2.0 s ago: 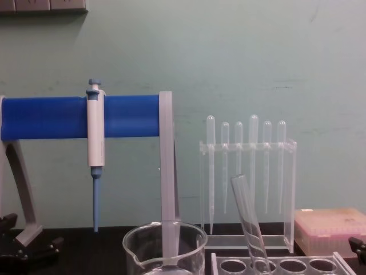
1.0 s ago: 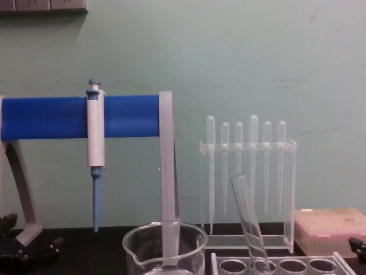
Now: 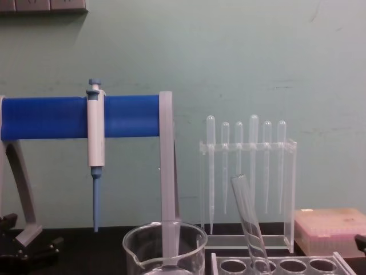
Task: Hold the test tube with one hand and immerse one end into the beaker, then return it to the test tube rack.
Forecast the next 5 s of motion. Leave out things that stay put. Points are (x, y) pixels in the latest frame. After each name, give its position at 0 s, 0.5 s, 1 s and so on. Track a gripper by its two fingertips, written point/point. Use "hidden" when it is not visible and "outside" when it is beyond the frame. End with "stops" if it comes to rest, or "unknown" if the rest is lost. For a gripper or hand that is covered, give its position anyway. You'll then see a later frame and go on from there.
glass test tube: (256, 245) (256, 245) (256, 245) (256, 245) (256, 245) (257, 241) (262, 191) (264, 177) stops
robot's right gripper: (364, 243)/outside (331, 240)/(365, 205) (252, 231)/(279, 201) (222, 226)/(249, 199) (222, 224)/(239, 209) (231, 211)/(238, 206) (240, 147)/(248, 144) (243, 135)/(252, 132) stops

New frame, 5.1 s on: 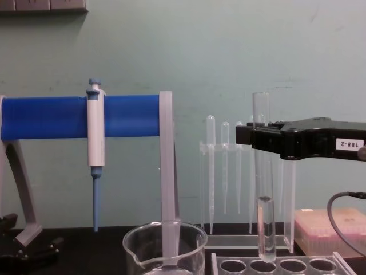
glass test tube: (264, 177) (264, 177) (264, 177) (264, 177) (264, 177) (252, 155) (240, 132) (198, 173) (165, 210) (170, 235) (172, 239)
robot's right gripper: (242, 136)/(250, 133) (242, 136)/(250, 133) (242, 136)/(250, 133) (242, 136)/(250, 133) (242, 136)/(250, 133) (242, 136)/(250, 133) (218, 90)/(226, 87) (150, 112)/(160, 108) (142, 179)/(152, 174) (151, 205)/(161, 199) (152, 205)/(162, 199)

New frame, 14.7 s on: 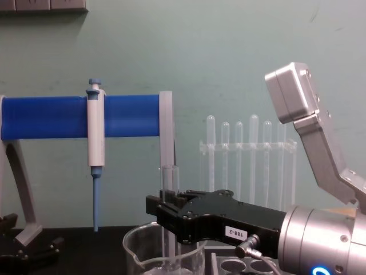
glass test tube: (171, 239) (171, 239) (171, 239) (171, 239) (171, 239) (171, 239) (171, 239) (171, 226) (171, 213) (174, 179) (217, 119)
robot's right gripper: (152, 204)/(162, 199) (152, 204)/(162, 199) (152, 204)/(162, 199) (152, 204)/(162, 199) (152, 204)/(162, 199) (152, 204)/(162, 199) (152, 204)/(162, 199) (152, 204)/(162, 199) (152, 204)/(162, 199) (150, 126)/(161, 122) (200, 61)/(211, 58)

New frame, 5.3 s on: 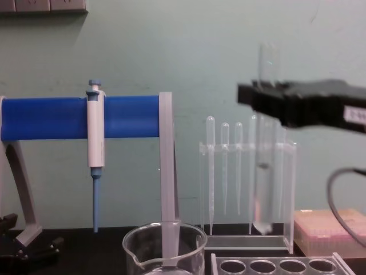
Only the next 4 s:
glass test tube: (266, 139) (276, 191) (265, 213) (257, 235) (254, 241) (252, 247) stops
robot's right gripper: (246, 99)/(256, 95) (253, 150)/(263, 146) (241, 177)/(251, 172) (232, 204)/(242, 198) (223, 225)/(234, 215) (235, 235)/(268, 209) (308, 243)/(354, 214) outside outside

